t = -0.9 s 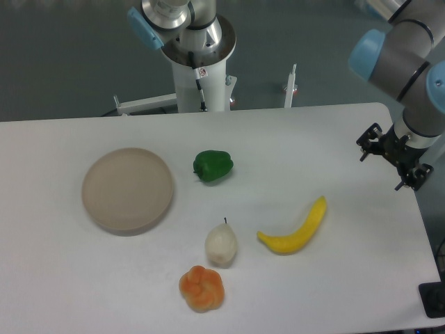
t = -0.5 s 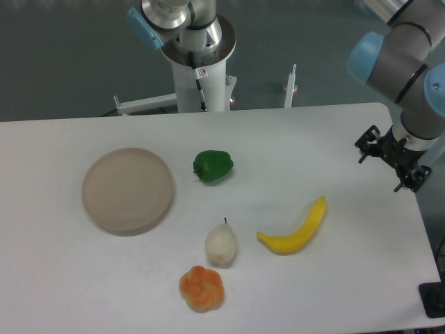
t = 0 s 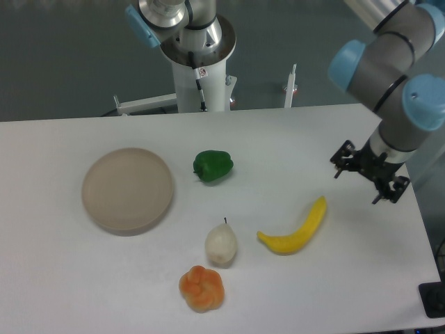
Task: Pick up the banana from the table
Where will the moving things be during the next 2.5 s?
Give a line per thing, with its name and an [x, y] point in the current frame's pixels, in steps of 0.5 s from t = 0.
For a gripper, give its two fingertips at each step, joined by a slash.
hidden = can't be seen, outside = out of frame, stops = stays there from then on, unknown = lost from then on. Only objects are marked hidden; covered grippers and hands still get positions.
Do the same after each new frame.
yellow banana: [298, 232] [298, 232] [298, 232] [297, 238] [306, 225] [322, 206]
gripper: [374, 200]/[339, 177] [344, 236]/[309, 216] [329, 242]/[296, 223] [305, 234]/[302, 232] [320, 224]/[318, 224] [339, 201]/[338, 201]

